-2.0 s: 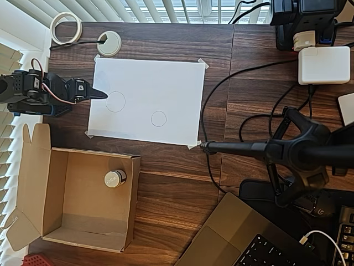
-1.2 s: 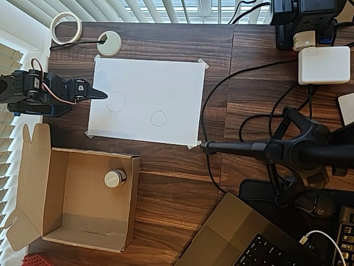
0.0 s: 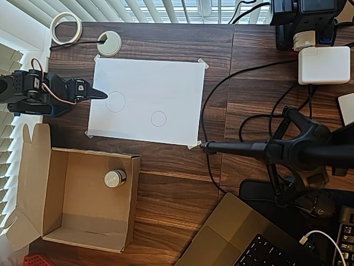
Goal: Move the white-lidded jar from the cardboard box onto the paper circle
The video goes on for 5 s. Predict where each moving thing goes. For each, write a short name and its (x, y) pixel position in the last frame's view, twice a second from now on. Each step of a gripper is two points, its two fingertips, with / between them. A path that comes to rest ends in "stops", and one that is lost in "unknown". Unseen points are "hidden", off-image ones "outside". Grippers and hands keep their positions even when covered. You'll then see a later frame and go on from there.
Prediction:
gripper: (108, 97)/(108, 97) (108, 97)/(108, 97) (109, 97)/(115, 94) (104, 99)/(110, 91) (96, 136)/(106, 125) (95, 184)/(109, 173) (104, 197)/(119, 183) (111, 198)/(129, 181) (113, 193)/(130, 177) (114, 188)/(129, 172) (116, 187)/(127, 176)

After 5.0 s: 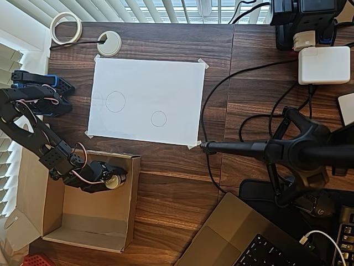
white-lidded jar: (115, 180) (116, 181) (109, 176) (109, 166) (140, 134) (157, 116) (155, 116) (154, 117) (155, 117) stops
gripper: (116, 187)/(127, 176) (117, 187)/(127, 177) (107, 190)/(118, 178) (113, 176)/(123, 162) (151, 134)/(155, 118) (164, 124)/(165, 109) (160, 125)/(161, 111) (161, 126)/(161, 111) (162, 126)/(163, 112) (163, 129)/(164, 109) (160, 127)/(162, 104)

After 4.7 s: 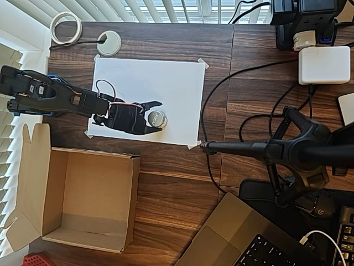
gripper: (163, 128)/(164, 108) (155, 126)/(158, 103) (130, 109)/(134, 88) (121, 96)/(122, 89) (117, 92)/(117, 92) (108, 96)/(108, 96) stops

